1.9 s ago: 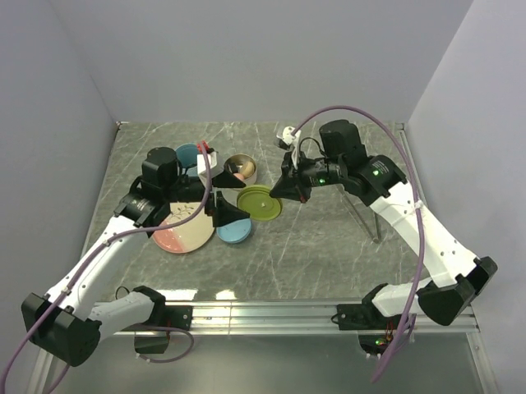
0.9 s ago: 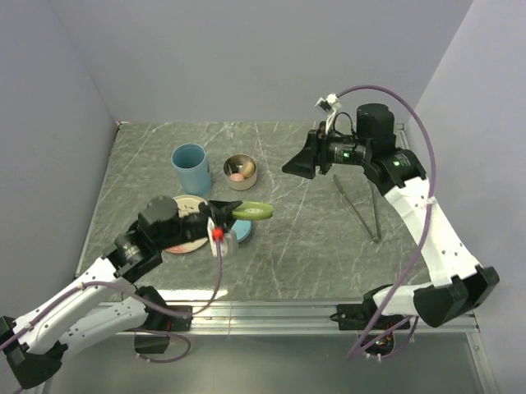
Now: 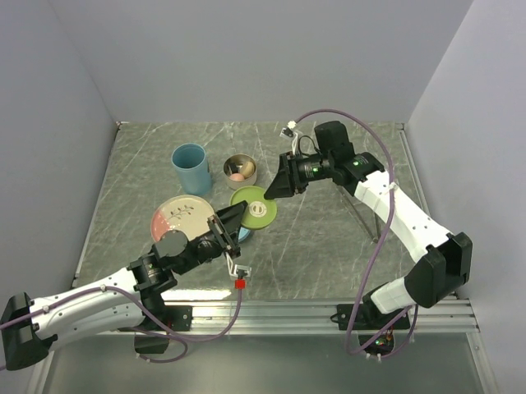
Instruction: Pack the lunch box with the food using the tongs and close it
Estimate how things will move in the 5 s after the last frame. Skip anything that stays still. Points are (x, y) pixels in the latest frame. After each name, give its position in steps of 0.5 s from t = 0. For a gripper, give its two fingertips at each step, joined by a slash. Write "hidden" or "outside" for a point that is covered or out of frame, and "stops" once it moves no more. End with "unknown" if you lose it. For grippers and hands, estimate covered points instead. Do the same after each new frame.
green round lid: (253, 208) (251, 208) (253, 190) (250, 173) (246, 159) (242, 160) (240, 163) (241, 164) (245, 169) (249, 175) (251, 178)
short beige steel container: (241, 172) (241, 172) (241, 172) (241, 172) (241, 172) (241, 172) (241, 172) (241, 172) (245, 177) (249, 182) (252, 185)
robot's left gripper: (247, 203)/(247, 206) (245, 203)/(245, 207) (232, 193)/(234, 211) (164, 154)/(195, 180) (146, 177)/(179, 183) (147, 182)/(179, 185) (148, 184)/(179, 187) (150, 187)/(181, 190) (151, 189)/(182, 192) (155, 190)/(184, 194) (156, 191)/(186, 194)
robot's right gripper: (264, 196)/(268, 194) (264, 195)/(264, 195) (265, 182)/(265, 182) (268, 157)/(268, 157) (261, 151)/(261, 151) (256, 156)/(256, 156) (254, 158)/(254, 158) (255, 158)/(255, 158) (259, 163)/(259, 163) (264, 169)/(264, 169) (267, 174)/(267, 174)

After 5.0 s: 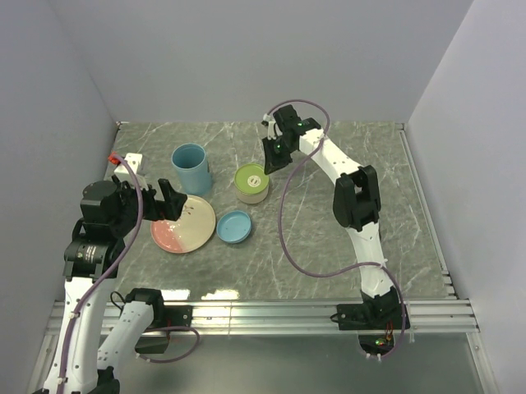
green round lid: (251, 178) (251, 178) (251, 178) (251, 179) (251, 180) (251, 180) (254, 179) (257, 181) (257, 182) (263, 185) (284, 193)
short beige steel container: (252, 185) (252, 185) (252, 185) (252, 185) (252, 185) (252, 185) (254, 185) (257, 186) (257, 187) (263, 191) (283, 199)
robot's right gripper: (266, 174)/(267, 174) (263, 174)/(271, 173) (251, 155)/(257, 153) (249, 176)/(255, 173) (245, 182)/(254, 177) (247, 185)/(255, 178) (255, 180)/(264, 174) (259, 181)/(267, 175) (238, 185)/(246, 177) (235, 186)/(242, 178) (269, 197)/(275, 189)

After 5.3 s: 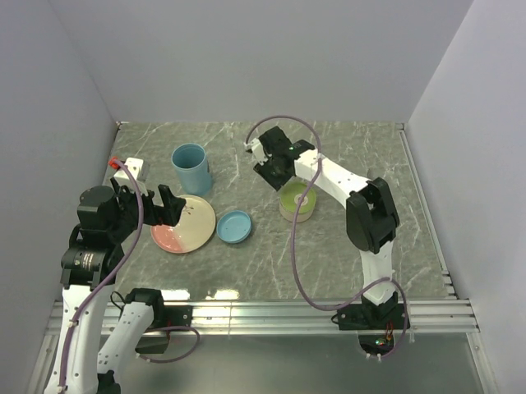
blue lid with brown strap: (234, 227) (234, 227) (235, 227) (234, 202) (235, 151) (232, 142) (219, 151) (218, 154) (211, 144) (196, 125) (190, 137)
robot's left gripper: (154, 193)/(185, 199) (156, 193)/(185, 198) (156, 193)/(185, 198) (172, 189)/(197, 196) (190, 164)/(205, 179) (194, 143)/(203, 156) (202, 147)/(209, 160) (206, 151)/(210, 158) (208, 147)/(208, 147) (189, 129)/(190, 129) (189, 133)/(190, 133)
robot's right gripper: (274, 187)/(281, 180) (247, 204)/(255, 199) (245, 225)/(254, 220) (243, 210)/(243, 210) (234, 152)/(234, 152) (222, 157)/(222, 157) (212, 165)/(212, 165) (208, 167)/(208, 167) (217, 160)/(212, 172) (245, 166)/(253, 169) (254, 178)/(264, 177)

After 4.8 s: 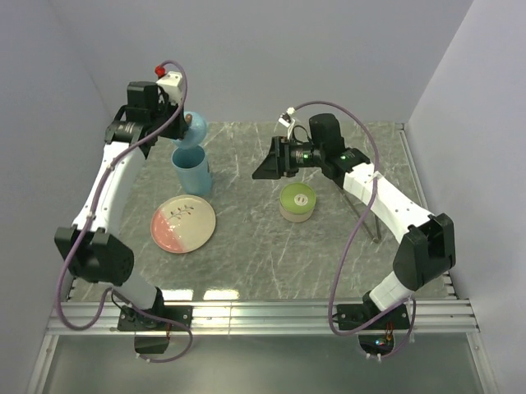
blue lid with brown strap: (190, 130) (190, 152) (189, 156) stops
robot's left gripper: (187, 126)/(188, 127) (190, 146)/(190, 146) (189, 152)/(190, 152) (188, 152)/(190, 152) (184, 151)/(194, 153) (180, 138)/(194, 141) (182, 150)/(197, 152) stops
robot's right gripper: (253, 175)/(262, 174) (256, 184)/(266, 182) stops

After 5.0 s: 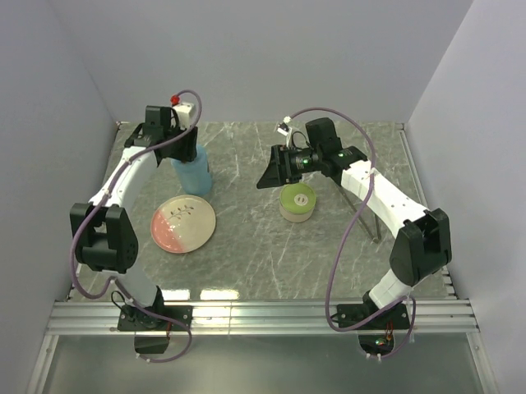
blue lid with brown strap: (189, 157) (189, 157) (189, 157) (189, 157) (189, 157) (189, 157) (189, 157) (189, 157) (214, 161) (254, 177) (259, 182)
tall blue container: (192, 170) (192, 170) (192, 170) (192, 170) (192, 170) (192, 170) (192, 170) (193, 170) (216, 174) (255, 191) (259, 195)
robot's left gripper: (183, 152)/(197, 155) (178, 144)/(189, 147) (182, 158)/(191, 160) (179, 147)/(189, 149) (183, 155)/(193, 157) (149, 139)/(163, 136) (159, 175)/(166, 164) (166, 167)/(168, 155) (200, 167)/(203, 155) (239, 181)/(242, 173) (245, 189)/(250, 181)
robot's right gripper: (258, 185)/(268, 184) (257, 185)/(267, 183) (257, 185)/(267, 183) (258, 186)/(268, 184) (258, 187)/(269, 185) (258, 186)/(269, 184) (261, 185)/(271, 183) (265, 185)/(276, 184) (277, 190)/(288, 190) (286, 189)/(296, 189) (291, 188)/(302, 189)

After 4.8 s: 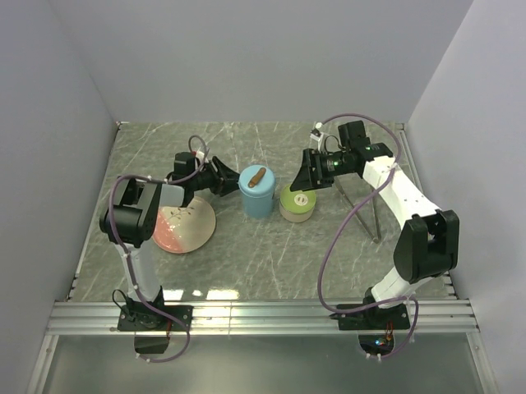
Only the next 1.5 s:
robot's left gripper: (242, 186)/(246, 178) (229, 175)/(236, 164) (171, 126)/(193, 119) (161, 182)/(188, 183)
robot's right gripper: (291, 188)/(301, 189) (294, 186)/(305, 186) (319, 178)/(339, 174) (328, 211)/(351, 208)

